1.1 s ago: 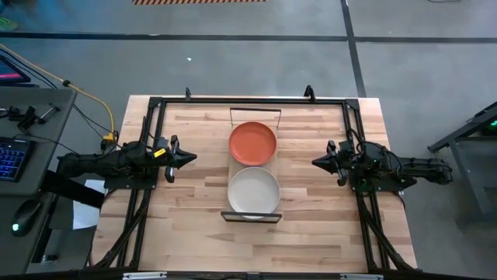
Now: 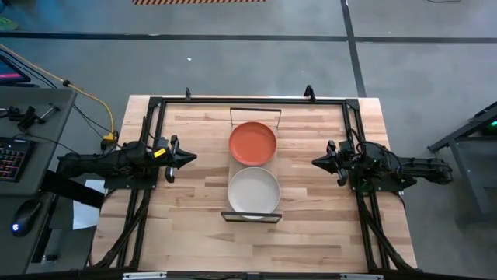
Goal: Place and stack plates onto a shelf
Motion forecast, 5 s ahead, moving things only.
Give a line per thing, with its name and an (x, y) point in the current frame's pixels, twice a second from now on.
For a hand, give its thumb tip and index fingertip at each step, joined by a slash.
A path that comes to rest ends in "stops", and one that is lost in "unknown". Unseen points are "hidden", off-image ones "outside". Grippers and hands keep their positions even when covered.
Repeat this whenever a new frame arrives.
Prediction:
black computer mouse: (26, 217) (26, 217) (26, 217) (26, 217) (26, 217) (26, 217) (22, 218) (20, 219) (13, 222) stops
human hand: outside outside outside outside (0, 228)/(16, 219) (9, 221)/(24, 205) (6, 223)/(18, 205) (6, 221)/(18, 204) (0, 223)/(9, 208) stops

